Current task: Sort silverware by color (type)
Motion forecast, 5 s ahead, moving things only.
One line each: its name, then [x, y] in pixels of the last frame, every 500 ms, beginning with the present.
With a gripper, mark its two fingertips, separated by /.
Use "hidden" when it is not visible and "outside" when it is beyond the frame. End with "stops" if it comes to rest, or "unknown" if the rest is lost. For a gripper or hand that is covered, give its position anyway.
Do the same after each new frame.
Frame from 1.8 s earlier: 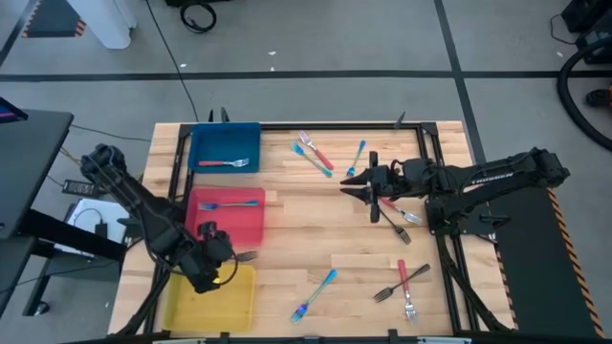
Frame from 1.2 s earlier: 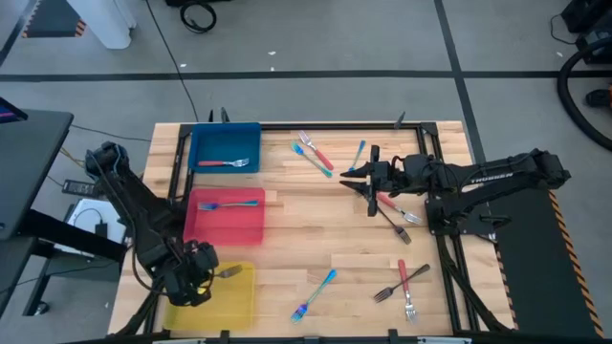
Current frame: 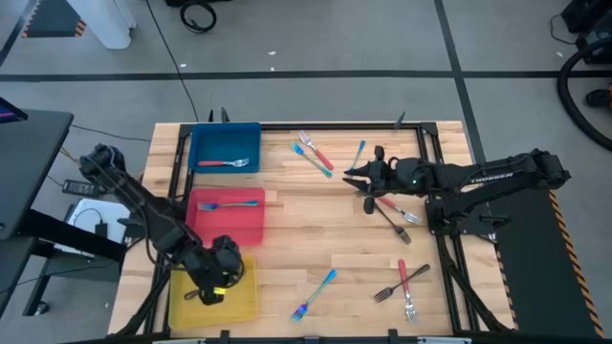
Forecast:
pink-handled fork: [400, 209] [400, 209] [400, 209] [400, 209] [398, 207] [397, 205] [384, 203] [363, 197] [348, 190] [343, 184] [340, 181]
robot's left gripper: [239, 276]/[238, 283] [262, 242]/[260, 249] [272, 206]/[272, 213] [274, 190]/[275, 197] [274, 191]/[275, 197] [274, 191]/[275, 197] [274, 191]/[275, 197] [279, 190]/[280, 196] [297, 185]/[299, 195] [323, 172]/[327, 181] [331, 164]/[335, 172]
robot's right gripper: [343, 179]/[345, 173] [366, 188]/[369, 184] [386, 193]/[389, 190] [399, 209]/[403, 206] [398, 211]/[402, 208] [399, 210]/[401, 209] [396, 210]/[397, 210] [363, 207]/[363, 206] [345, 192]/[345, 191] [339, 182]/[339, 181] [337, 180]/[337, 179]

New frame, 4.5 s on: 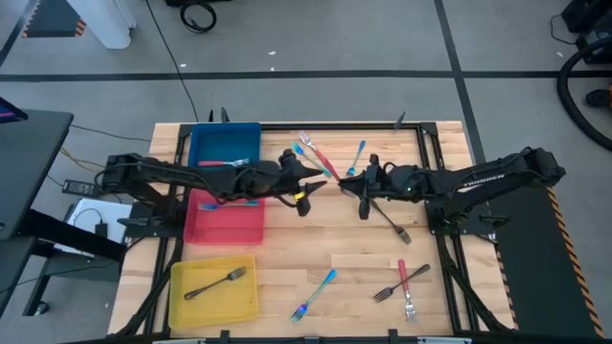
pink-handled fork: [343, 184] [340, 181] [339, 179] [337, 178] [330, 176] [303, 169] [269, 155] [243, 141] [230, 133] [229, 135] [231, 140]
robot's left gripper: [323, 172]/[327, 181] [331, 164]/[335, 172] [332, 157]/[336, 165] [333, 159]/[336, 166] [334, 165]/[335, 167] [311, 166]/[311, 168] [281, 153]/[281, 156] [246, 131]/[247, 133] [230, 127]/[232, 129] [231, 130]/[233, 133] [232, 130]/[237, 135]

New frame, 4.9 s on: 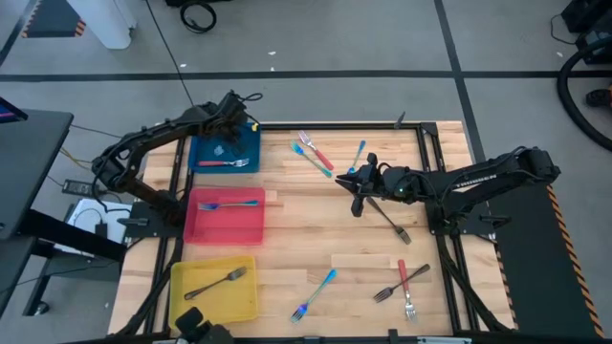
dark metal fork: [389, 221] [389, 221] [389, 221] [389, 221] [389, 221] [389, 221] [389, 221] [389, 220] [390, 218] [381, 212] [361, 192]
robot's left gripper: [233, 131]/[236, 135] [233, 127]/[238, 134] [275, 137]/[278, 144] [296, 170]/[297, 179] [299, 206]/[298, 215] [296, 207]/[295, 216] [297, 202]/[297, 212] [297, 202]/[297, 212] [297, 202]/[297, 212] [297, 198]/[297, 208] [301, 178]/[302, 188]
robot's right gripper: [335, 180]/[337, 177] [335, 181]/[337, 177] [335, 181]/[337, 177] [350, 191]/[351, 188] [375, 207]/[378, 205] [381, 212]/[383, 210] [384, 219]/[388, 214] [385, 217]/[389, 212] [388, 212]/[388, 212] [377, 210]/[377, 210] [360, 190]/[360, 190]

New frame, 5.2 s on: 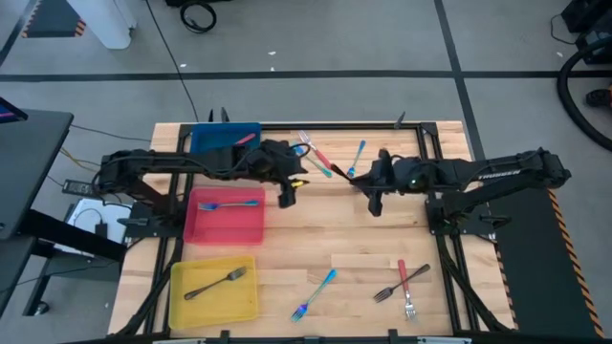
dark metal fork: [354, 183] [353, 177] [352, 176] [351, 176] [348, 178] [348, 178] [344, 177] [302, 206] [259, 235] [218, 254] [211, 272]
robot's left gripper: [309, 173]/[310, 182] [326, 175]/[327, 184] [339, 169]/[341, 178] [344, 169]/[345, 178] [344, 164]/[345, 173] [344, 168]/[345, 169] [342, 170]/[342, 170] [310, 196]/[310, 196] [268, 229]/[268, 229] [226, 251]/[226, 251] [225, 268]/[225, 269]

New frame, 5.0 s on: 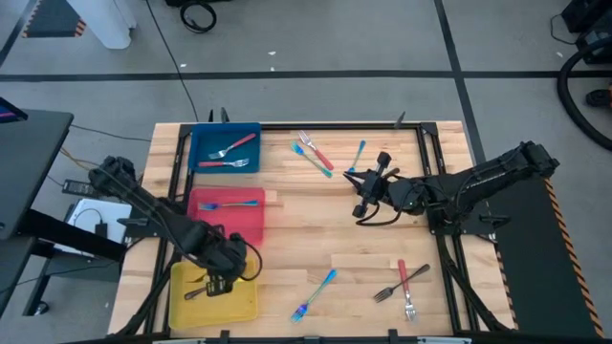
robot's left gripper: [225, 268]/[225, 269] [229, 271]/[229, 273] [226, 257]/[227, 263] [255, 247]/[256, 253] [290, 239]/[291, 244] [309, 187]/[311, 192] [307, 130]/[309, 134] [311, 107]/[313, 111] [314, 130]/[315, 134] [312, 151]/[313, 155] [304, 156]/[304, 160]
robot's right gripper: [343, 174]/[344, 172] [344, 164]/[345, 162] [345, 158]/[346, 156] [344, 167]/[345, 166] [351, 182]/[352, 181] [358, 183]/[358, 181] [357, 179]/[357, 177] stops

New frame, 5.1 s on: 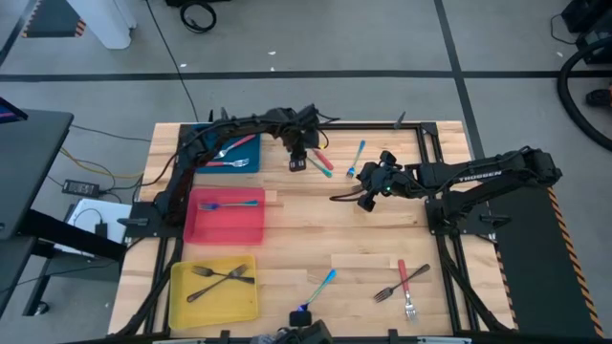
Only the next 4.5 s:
robot's left gripper: [304, 156]/[304, 160] [304, 156]/[304, 159] [306, 151]/[307, 155] [308, 150]/[309, 154] [290, 149]/[291, 153] [266, 142]/[266, 148] [238, 144]/[239, 150] [223, 168]/[224, 174] [240, 180]/[241, 185] [255, 176]/[256, 181]
robot's right gripper: [356, 178]/[357, 176] [356, 178]/[357, 176] [356, 179]/[356, 177] [355, 183]/[355, 181] [350, 184]/[351, 182] [346, 188]/[346, 186] [344, 192]/[344, 190] [336, 174]/[336, 172] [324, 155]/[326, 148] [302, 139]/[305, 133]

